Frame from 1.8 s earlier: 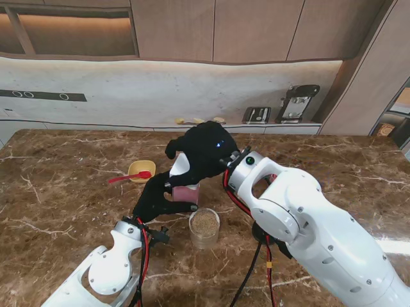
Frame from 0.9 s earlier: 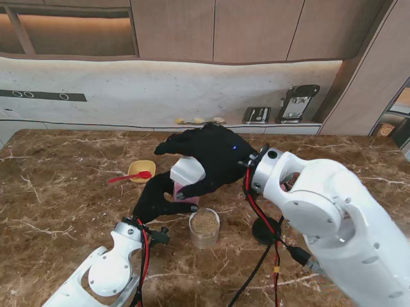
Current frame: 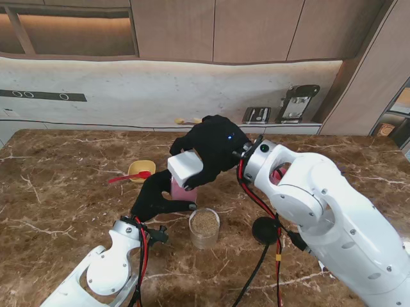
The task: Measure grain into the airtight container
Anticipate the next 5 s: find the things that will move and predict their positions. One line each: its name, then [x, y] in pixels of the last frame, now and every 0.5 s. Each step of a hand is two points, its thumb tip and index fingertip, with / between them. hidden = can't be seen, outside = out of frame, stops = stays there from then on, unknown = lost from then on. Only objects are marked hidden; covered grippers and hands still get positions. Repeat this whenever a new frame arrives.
pink square container: [184, 189] [184, 189] [184, 189] [184, 191] [198, 184] [219, 169] [265, 155] [296, 159] [312, 173] [319, 188] [318, 191]
white square lid: [186, 168] [184, 168] [185, 169] [186, 172] [202, 165] [226, 148] [274, 135] [304, 140] [318, 155] [324, 170] [324, 175]
left hand: [194, 207]/[184, 172] [193, 207]/[184, 172] [193, 207]/[184, 172] [195, 209]/[184, 173] [192, 208]/[186, 172] [186, 201]/[187, 170] [181, 200]/[183, 171] [180, 202]/[180, 174] [180, 203]/[180, 176] [181, 203]/[181, 177] [184, 204]/[184, 179]
right hand: [186, 188]/[172, 153] [170, 188]/[177, 152] [174, 191]/[164, 150] [175, 197]/[165, 163] [192, 191]/[182, 161] [212, 172]/[208, 146] [257, 157]/[258, 135] [286, 159]/[290, 139] [301, 171]/[306, 152] [307, 183]/[312, 164] [307, 187]/[314, 168]

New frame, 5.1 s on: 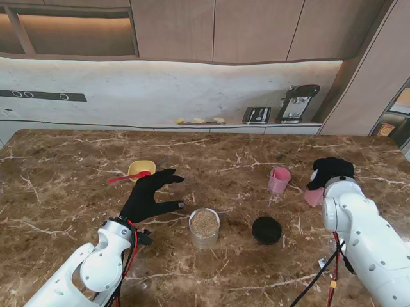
left hand: [184, 205]/[184, 179] [184, 206]/[185, 181] [184, 210]/[184, 178] [180, 224]/[183, 182] [181, 238]/[188, 194] [188, 244]/[196, 201] [194, 246]/[203, 204] [199, 244]/[207, 204] [200, 244]/[208, 205] [200, 244]/[205, 206] [201, 244]/[204, 207]
right hand: [307, 187]/[315, 168] [302, 177]/[315, 151] [293, 171]/[305, 138] [282, 187]/[286, 154] [275, 217]/[268, 184] [266, 236]/[260, 199] [258, 248]/[257, 207] [259, 251]/[258, 209] [259, 253]/[254, 213] [264, 250]/[253, 212] [264, 248]/[253, 211]

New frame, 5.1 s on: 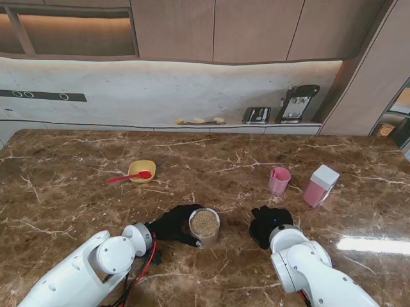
black round lid: [264, 230] [262, 229] [259, 228] [256, 225] [251, 219] [232, 211] [214, 216] [206, 220] stops
right hand: [264, 248]/[253, 211] [262, 247]/[251, 211] [260, 246]/[249, 211] [258, 243]/[245, 208] [255, 237]/[240, 201] [239, 230]/[220, 193] [221, 232]/[201, 197] [212, 236]/[191, 203] [210, 237]/[189, 204] [209, 237]/[188, 205] [201, 239]/[187, 205]

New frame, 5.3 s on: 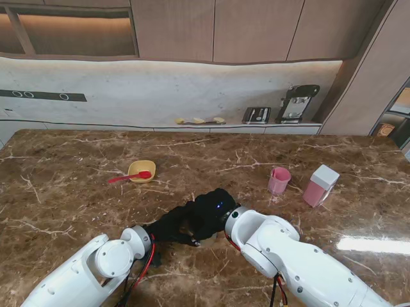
right hand: [194, 240]/[187, 205] [193, 237]/[184, 199] [193, 237]/[185, 200] [193, 237]/[185, 201] [201, 240]/[184, 206] [194, 233]/[184, 201] [202, 242]/[184, 205] [193, 232]/[184, 199] [192, 231]/[185, 200] [195, 236]/[188, 201] [203, 246]/[192, 203]

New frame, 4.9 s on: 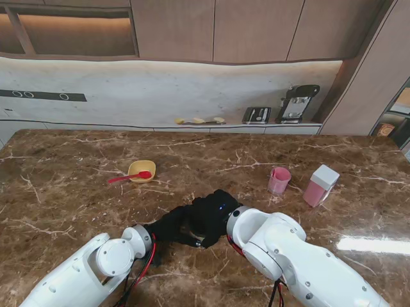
left hand: [201, 244]/[203, 207] [200, 243]/[203, 207] [200, 243]/[202, 207] [200, 243]/[202, 207] [200, 243]/[202, 207] [199, 243]/[202, 207] [199, 244]/[202, 207] [200, 245]/[202, 207] [193, 244]/[197, 205] [185, 232]/[189, 196] [180, 222]/[182, 190]
right hand: [203, 247]/[193, 203] [202, 245]/[188, 205] [200, 241]/[187, 205] [196, 234]/[190, 202] [204, 240]/[186, 205] [200, 240]/[186, 204] [197, 237]/[187, 201] [193, 231]/[188, 194] [200, 218]/[202, 184] [218, 211]/[222, 182] [230, 212]/[232, 187]

